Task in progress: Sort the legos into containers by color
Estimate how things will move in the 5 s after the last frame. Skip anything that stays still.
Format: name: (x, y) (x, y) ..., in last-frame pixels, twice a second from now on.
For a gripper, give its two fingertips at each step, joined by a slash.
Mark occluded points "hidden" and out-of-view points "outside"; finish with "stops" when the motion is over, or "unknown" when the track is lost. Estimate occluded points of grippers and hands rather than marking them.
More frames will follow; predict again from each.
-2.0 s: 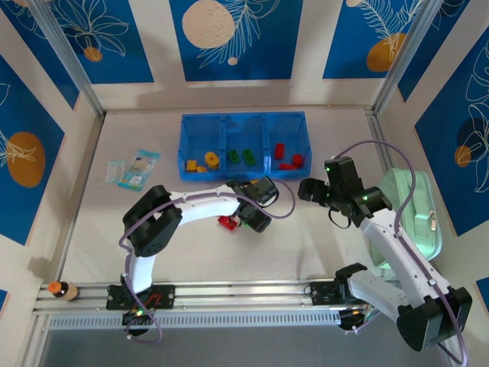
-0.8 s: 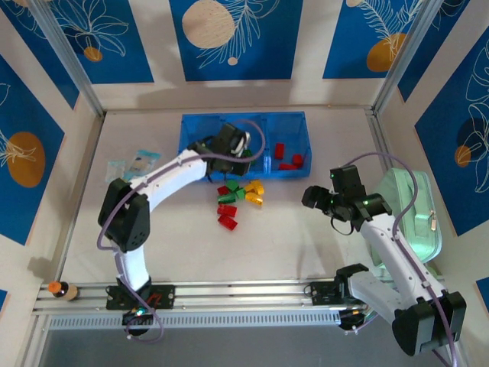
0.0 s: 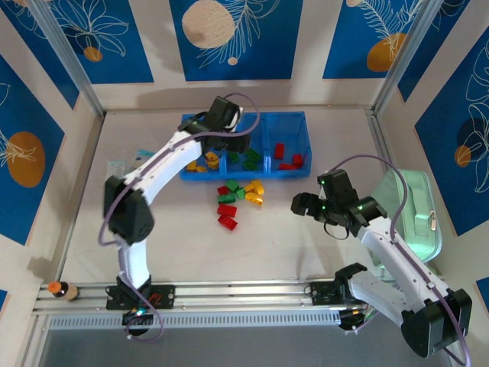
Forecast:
red lego brick: (228, 222) (228, 222) (228, 222) hidden hidden hidden (283, 158) stops
robot's left gripper: (226, 139)/(245, 144) (212, 205)/(231, 211) (219, 215)/(238, 222) (223, 219)/(241, 226) (233, 216)/(248, 223) (271, 148)/(286, 154) (280, 142)/(294, 148) (263, 145)/(283, 155) (210, 181)/(232, 189) (176, 210)/(198, 214) (177, 222)/(199, 225)
robot's right gripper: (297, 206)/(318, 211) (285, 210)/(307, 213) (286, 209)/(308, 212) (299, 204)/(321, 210) (305, 203)/(326, 210) (304, 206)/(325, 214) (304, 210)/(325, 218) (299, 212)/(320, 219) (272, 209)/(292, 208) (257, 201)/(273, 196) (252, 201)/(263, 196)

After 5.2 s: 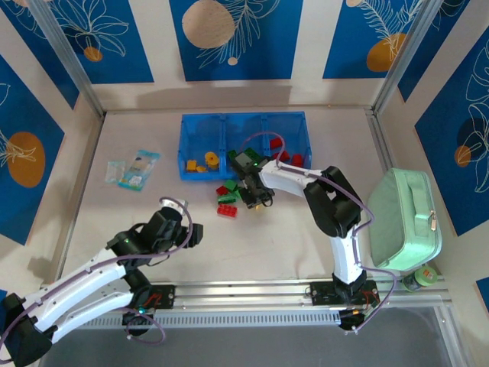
long yellow lego brick: (254, 201) (234, 187) (214, 172) (200, 163) (195, 163) (191, 162) (191, 162) (191, 162) (191, 162) hidden hidden
robot's left gripper: (177, 224)/(198, 227) (177, 228)/(198, 231) (171, 229)/(192, 231) (172, 229)/(193, 231) (185, 220)/(207, 224) (211, 199)/(232, 203) (214, 198)/(236, 201) (218, 197)/(238, 198) (220, 198)/(236, 199) (228, 175)/(245, 177) (236, 149)/(252, 151)
robot's right gripper: (254, 203)/(260, 200) (237, 174)/(243, 171) (207, 157)/(213, 154) (198, 152)/(216, 145) (227, 156)/(247, 149) (267, 182)/(287, 180) (282, 191)/(301, 191) (285, 191)/(304, 193) (286, 194)/(305, 196) (289, 195)/(307, 198) (295, 198)/(313, 201)

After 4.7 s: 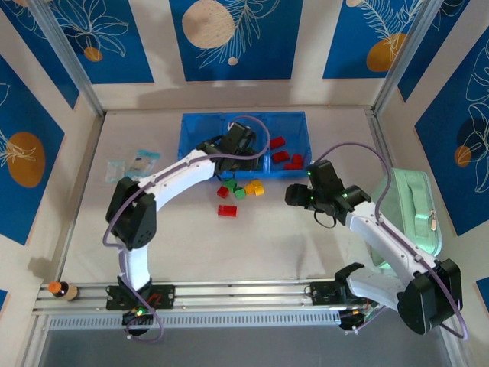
small red lego brick: (223, 192) (223, 192) (223, 192) hidden hidden hidden hidden hidden (276, 164) stops
robot's left gripper: (233, 158)/(250, 159) (235, 145)/(255, 149) (218, 173)/(236, 177) (216, 190)/(232, 193) (218, 191)/(231, 194) (220, 191)/(228, 193) (245, 152)/(253, 154) (278, 141)/(286, 143) (274, 144)/(291, 148) (224, 174)/(243, 179) (183, 227)/(202, 227)
robot's right gripper: (292, 195)/(310, 198) (295, 197)/(314, 200) (295, 199)/(313, 203) (293, 203)/(312, 206) (294, 205)/(312, 208) (296, 205)/(314, 208) (310, 203)/(328, 209) (305, 212)/(323, 218) (300, 213)/(318, 219) (274, 217)/(297, 217) (238, 207)/(262, 207)

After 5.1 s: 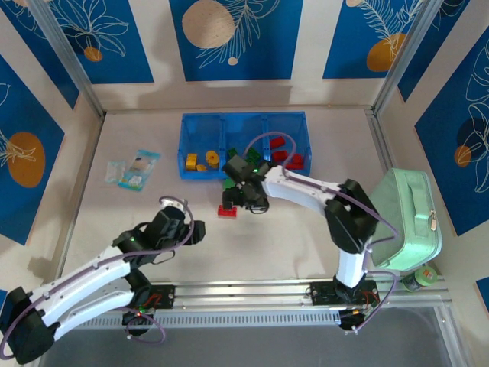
red lego brick: (227, 210) (227, 210) (227, 210) hidden (287, 150) (286, 152) (284, 156) stops
robot's left gripper: (182, 226)/(200, 225) (176, 227)/(195, 226) (176, 228)/(195, 226) (179, 227)/(197, 226) (182, 228)/(201, 228) (193, 218)/(213, 218) (211, 196)/(231, 197) (220, 181)/(237, 182) (221, 184)/(234, 185) (223, 184)/(233, 185) (226, 166)/(235, 167)
robot's right gripper: (231, 207)/(256, 206) (219, 213)/(244, 213) (226, 213)/(241, 212) (258, 176)/(274, 178) (285, 149)/(303, 153) (281, 149)/(306, 154) (289, 173)/(314, 178) (292, 183)/(316, 189) (293, 187)/(317, 194) (294, 188)/(317, 195) (295, 194)/(318, 202)

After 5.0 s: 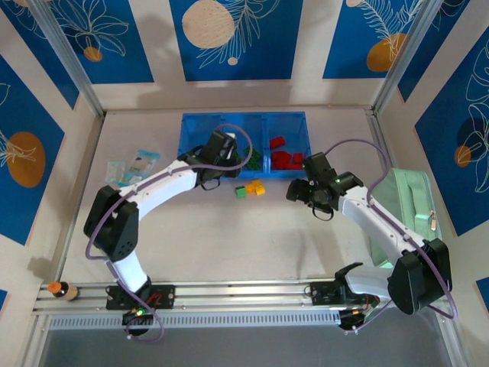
small green lego brick: (241, 192) (241, 192) (241, 192) hidden (241, 193) (243, 194) hidden hidden hidden (254, 155) hidden
robot's left gripper: (226, 165)/(236, 166) (234, 140)/(250, 143) (228, 168)/(247, 172) (231, 185)/(249, 187) (234, 188)/(251, 190) (238, 188)/(252, 189) (235, 195)/(246, 196) (233, 194)/(240, 195) (241, 157)/(248, 158) (234, 160)/(252, 163) (240, 183)/(257, 186)

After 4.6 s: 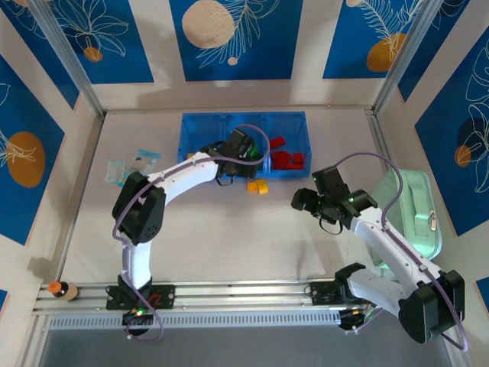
small yellow lego brick: (251, 187) hidden hidden hidden hidden hidden hidden hidden hidden (213, 167) (213, 167)
robot's left gripper: (234, 166)/(251, 170) (240, 183)/(257, 187) (245, 182)/(260, 185) (245, 183)/(255, 185) (239, 187)/(248, 189) (210, 171)/(219, 171) (189, 160)/(198, 159) (187, 155)/(206, 155) (183, 173)/(202, 172) (179, 202)/(198, 201) (176, 209)/(195, 207)
robot's right gripper: (299, 202)/(321, 210) (299, 204)/(320, 212) (299, 204)/(321, 213) (299, 204)/(321, 212) (299, 204)/(321, 212) (299, 204)/(321, 212) (297, 205)/(319, 213) (294, 207)/(316, 215) (273, 199)/(294, 200) (255, 192)/(272, 188) (256, 192)/(271, 188)

